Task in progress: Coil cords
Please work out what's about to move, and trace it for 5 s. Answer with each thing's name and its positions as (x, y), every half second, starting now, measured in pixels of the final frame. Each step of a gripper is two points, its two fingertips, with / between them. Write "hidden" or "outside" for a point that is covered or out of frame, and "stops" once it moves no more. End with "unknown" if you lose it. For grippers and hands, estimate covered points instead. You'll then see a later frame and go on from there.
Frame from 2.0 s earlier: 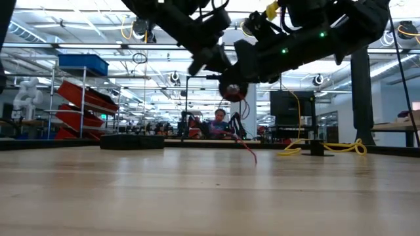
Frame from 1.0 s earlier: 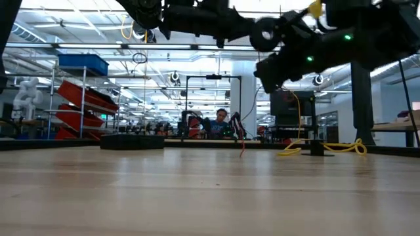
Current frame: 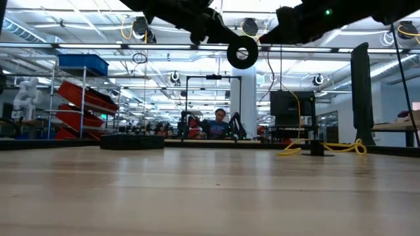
black spool: (243, 52) (253, 49) (259, 39) (264, 23) (268, 10) (246, 38) (227, 62) (220, 72) (217, 79) (226, 75) (245, 49)
thin red wire: (265, 69) (261, 71) (254, 79) (250, 83) (268, 80) (273, 87) (278, 89) (287, 69) (286, 51) (271, 46) (268, 45)
robot's left gripper: (241, 41)/(241, 41) (250, 37)/(250, 37) (254, 28)/(254, 28) (258, 12)/(258, 12) outside (243, 18)/(243, 18) (228, 53)/(228, 53) (221, 62)/(221, 62) (219, 67)/(219, 67) (231, 68)/(231, 68) (243, 45)/(243, 45)
robot's right gripper: (262, 42)/(262, 42) (254, 30)/(255, 30) (248, 34)/(248, 34) (244, 45)/(244, 45) (253, 52)/(253, 52) (254, 50)/(254, 50) (261, 56)/(261, 56) (265, 53)/(265, 53) (259, 36)/(259, 36) (255, 26)/(255, 26) (243, 33)/(243, 33)

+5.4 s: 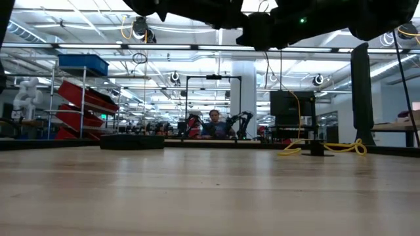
black spool: (260, 28) (262, 17) (265, 7) (264, 3) (264, 3) (265, 7) (261, 16) (257, 25) stops
thin red wire: (266, 43) (269, 40) (273, 36) (293, 12) (297, 2) (309, 3) (296, 16) (276, 40) (272, 47) (269, 50) (273, 52)
robot's left gripper: (252, 24)/(252, 24) (252, 3)/(252, 3) outside outside outside outside (255, 8)/(255, 8) (253, 15)/(253, 15) stops
robot's right gripper: (239, 41)/(239, 41) (239, 38)/(239, 38) (239, 33)/(240, 33) (256, 13)/(261, 12) outside outside outside outside (286, 20)/(289, 19) (275, 40)/(278, 38) (290, 95)/(296, 94)

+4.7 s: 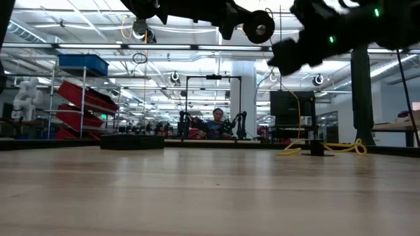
black spool: (259, 27) (261, 27) (262, 31) (262, 38) (258, 47) (260, 46) (262, 44) (264, 41) (270, 24) (275, 11) (247, 8)
thin red wire: (268, 51) (276, 52) (277, 54) (277, 59) (265, 66) (252, 60) (247, 62) (243, 66) (244, 53) (244, 53) (247, 63)
robot's left gripper: (254, 16)/(254, 16) (256, 16)/(256, 16) (257, 21)/(257, 21) (258, 24)/(258, 24) (250, 41)/(250, 41) (254, 40)/(254, 40) (260, 23)/(260, 23) (259, 23)/(259, 23) (259, 17)/(259, 17) (264, 3)/(264, 3) outside
robot's right gripper: (270, 60)/(275, 58) (290, 84)/(295, 85) (279, 72)/(283, 72) (281, 73)/(281, 73) (262, 44)/(262, 44) (240, 41)/(240, 41) (245, 59)/(245, 59) (238, 52)/(238, 52) (234, 54)/(234, 54) (224, 70)/(224, 70) (239, 81)/(239, 81)

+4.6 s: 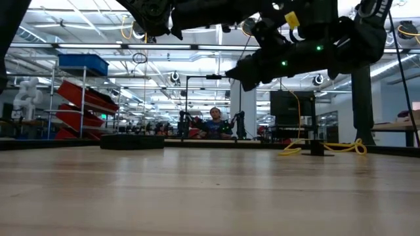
black spool: (276, 9) (240, 8) (207, 66) (206, 86) (238, 61) (245, 56) (246, 64) (247, 59) (245, 66) (249, 62) (249, 62)
thin red wire: (243, 54) (247, 66) (243, 80) (245, 66) (253, 47) (253, 46) (255, 54) (256, 53) (257, 62) (260, 62) (262, 62)
robot's left gripper: (266, 0)/(266, 0) outside (210, 55)/(210, 55) (209, 75)/(209, 75) (236, 50)/(236, 50) (243, 47)/(243, 47) (245, 51)/(245, 51) (245, 46)/(245, 47) (245, 55)/(245, 55) (250, 48)/(250, 48) (249, 57)/(249, 57)
robot's right gripper: (227, 73)/(227, 73) (240, 80)/(240, 80) (240, 71)/(240, 71) (230, 55)/(230, 55) (229, 45)/(229, 45) (231, 36)/(231, 36) (235, 56)/(235, 56) (243, 57)/(243, 57) (250, 54)/(252, 53) (258, 72)/(260, 72) (271, 65)/(273, 64)

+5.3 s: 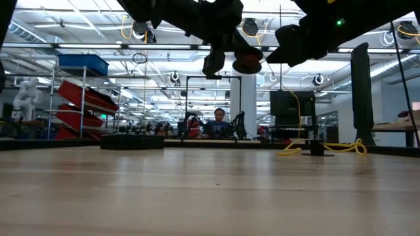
black spool: (248, 60) (251, 56) (254, 45) (257, 41) (260, 29) (261, 30) (262, 30) (263, 30) (266, 31) (268, 31) (271, 31)
thin red wire: (262, 58) (264, 58) (266, 50) (270, 60) (272, 83) stops
robot's left gripper: (249, 49)/(249, 49) (257, 60)/(257, 60) (255, 35)/(255, 35) (258, 29)/(258, 30) (259, 17)/(259, 17) (260, 16)/(260, 16) (262, 14)/(262, 14) (262, 18)/(262, 18) (264, 17)/(264, 17) (268, 17)/(268, 17) (269, 16)/(269, 16)
robot's right gripper: (270, 61)/(271, 60) (263, 52)/(265, 52) (255, 51)/(256, 51) (269, 81)/(270, 81) (281, 67)/(282, 66) (289, 56)/(291, 55) (279, 88)/(281, 87) (270, 97)/(271, 97) (266, 100)/(267, 100) (263, 101)/(264, 100) (259, 104)/(260, 103)

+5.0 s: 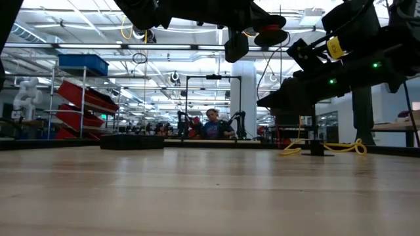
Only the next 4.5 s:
black spool: (271, 31) (271, 36) (272, 41) (272, 42) (272, 42) (270, 48) (269, 57) (272, 59) (276, 60) (274, 62)
thin red wire: (270, 84) (264, 78) (258, 73) (259, 69) (262, 69) (262, 72) (263, 76) (275, 75) (286, 74) (281, 67)
robot's left gripper: (269, 16)/(269, 16) (268, 20)/(268, 20) (268, 29)/(268, 29) (270, 24)/(270, 24) (270, 27)/(270, 27) (269, 33)/(269, 33) (269, 55)/(269, 55) (268, 57)/(268, 57) (274, 47)/(274, 47) (273, 48)/(273, 48)
robot's right gripper: (259, 104)/(260, 103) (249, 89)/(249, 89) (239, 73)/(239, 73) (244, 70)/(244, 70) (251, 67)/(251, 67) (253, 75)/(253, 75) (241, 80)/(241, 80) (257, 78)/(257, 78) (271, 68)/(271, 68) (268, 66)/(269, 66)

